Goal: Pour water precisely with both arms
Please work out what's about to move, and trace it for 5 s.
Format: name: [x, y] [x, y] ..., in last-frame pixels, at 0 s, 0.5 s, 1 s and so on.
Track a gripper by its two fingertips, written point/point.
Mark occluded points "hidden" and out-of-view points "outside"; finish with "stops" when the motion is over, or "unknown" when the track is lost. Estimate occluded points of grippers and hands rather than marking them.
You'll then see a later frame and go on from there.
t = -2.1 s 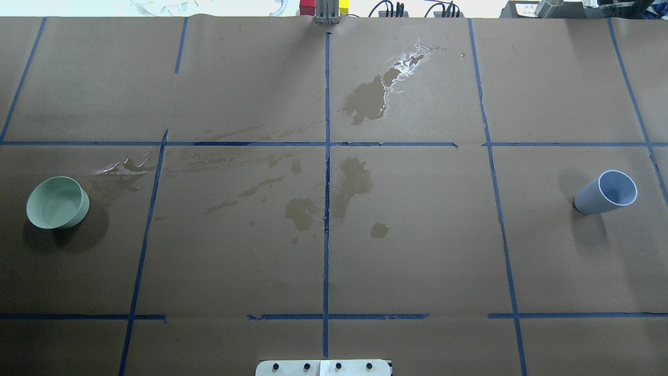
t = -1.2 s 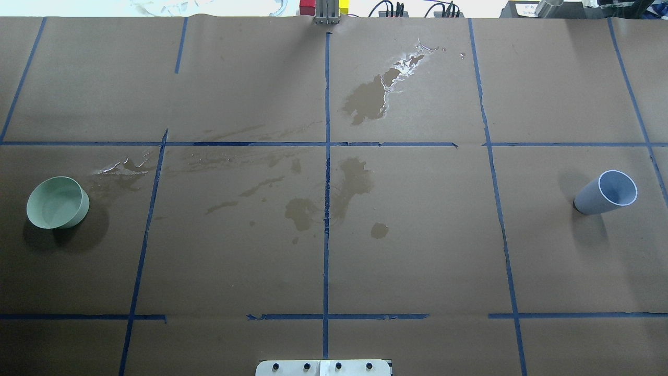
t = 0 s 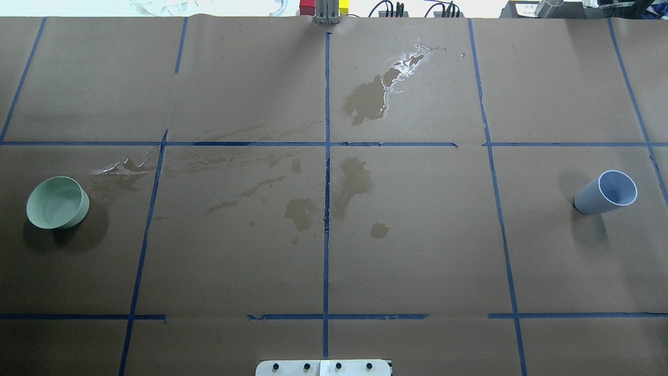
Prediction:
light green bowl: [58, 203] [58, 203] [58, 203] [58, 203] [58, 203] [58, 203] [61, 201] [77, 193] [121, 190] [199, 193] [269, 196]
robot's left gripper: outside outside outside outside outside/[25, 203] [7, 212]/[41, 209] [23, 213]/[41, 211] [44, 204]/[45, 204] [90, 185]/[91, 185] [174, 196]/[175, 196] [248, 204]/[249, 204]

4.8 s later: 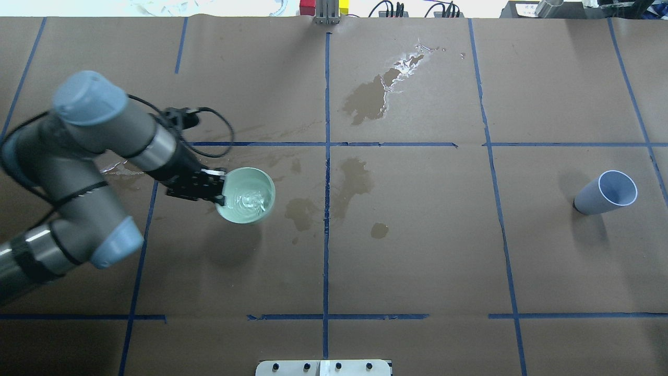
light green bowl: [245, 195] [305, 196] [325, 194] stops
robot's left gripper: [220, 202]/[221, 202] [280, 202]/[280, 202] [299, 199]/[299, 199] [301, 200]/[302, 199] [293, 196]/[314, 193] [261, 173]/[297, 166] [217, 167]/[254, 158] [195, 166]/[233, 154] [183, 164]/[221, 151] stops
robot's right gripper: outside outside outside outside outside outside [667, 211]/outside [616, 220]/[653, 209] [609, 221]/[647, 214] [606, 219]/[644, 212] [602, 219]/[641, 211]

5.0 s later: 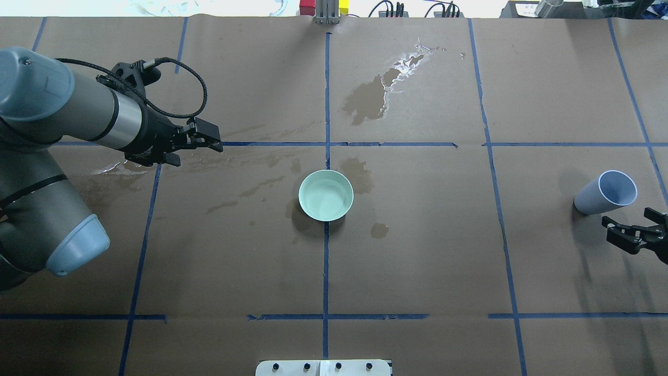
robot's right gripper: [602, 219]/[641, 211] [595, 216]/[635, 208] [590, 208]/[630, 201] [585, 200]/[623, 196] [582, 197]/[620, 192] [579, 198]/[617, 193] [577, 198]/[615, 193] [579, 199]/[617, 193] [579, 196]/[617, 191] [576, 192]/[614, 187] [576, 188]/[609, 183]

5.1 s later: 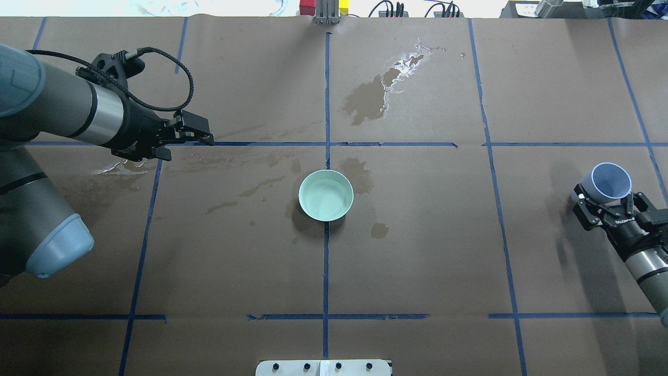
blue cup: [602, 186] [570, 168] [501, 170] [430, 174] [391, 179] [375, 180] [366, 180] [368, 179] [373, 180] stops
robot's right gripper: [574, 184]/[606, 179] [541, 167]/[574, 160] [475, 157]/[509, 146] [405, 172]/[439, 159] [374, 184]/[406, 170] [358, 187]/[387, 170] [357, 187]/[382, 168] [360, 186]/[380, 165] [364, 186]/[379, 164] [367, 187]/[377, 164] [370, 187]/[376, 164]

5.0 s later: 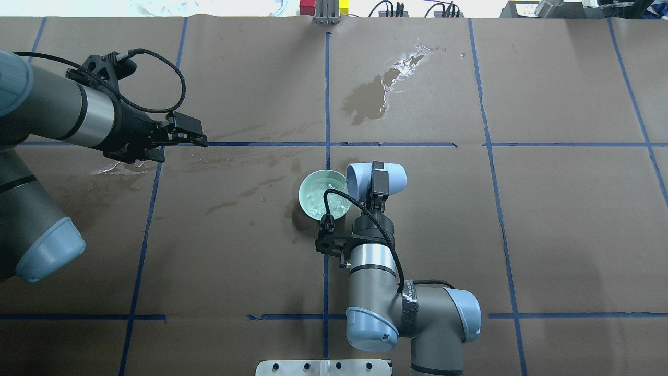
blue cup: [376, 180] [374, 180] [354, 178] [346, 175] [364, 171] [426, 169] [493, 167] [561, 177] [600, 184] [605, 186] [610, 189]
robot's left gripper: [165, 156]/[204, 142] [165, 156]/[204, 142] [166, 157]/[205, 143] [168, 160]/[207, 146] [171, 160]/[210, 146] [174, 161]/[212, 148] [175, 161]/[214, 147] [179, 166]/[218, 153] stops
robot's right gripper: [370, 187]/[376, 164] [366, 186]/[376, 164] [346, 184]/[369, 164] [334, 181]/[365, 163] [346, 175]/[382, 163] [402, 169]/[438, 161] [466, 168]/[501, 163] [536, 177]/[569, 173] [584, 183]/[615, 180] stops

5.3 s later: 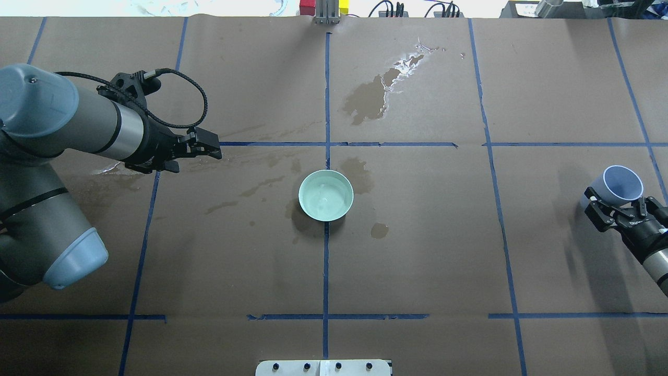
robot's left gripper: [179, 167]/[218, 154] [178, 167]/[217, 155] [178, 167]/[217, 155] [179, 167]/[218, 154] [178, 167]/[217, 154] [178, 168]/[216, 155] [192, 179]/[230, 166] [221, 194]/[260, 181] [262, 200]/[301, 189] [281, 202]/[317, 193] [284, 208]/[314, 201]
robot's right gripper: [586, 189]/[617, 186] [586, 189]/[618, 186] [585, 191]/[622, 188] [585, 194]/[622, 190] [595, 204]/[631, 198] [609, 215]/[644, 208] [622, 228]/[656, 219] [649, 217]/outside outside outside outside

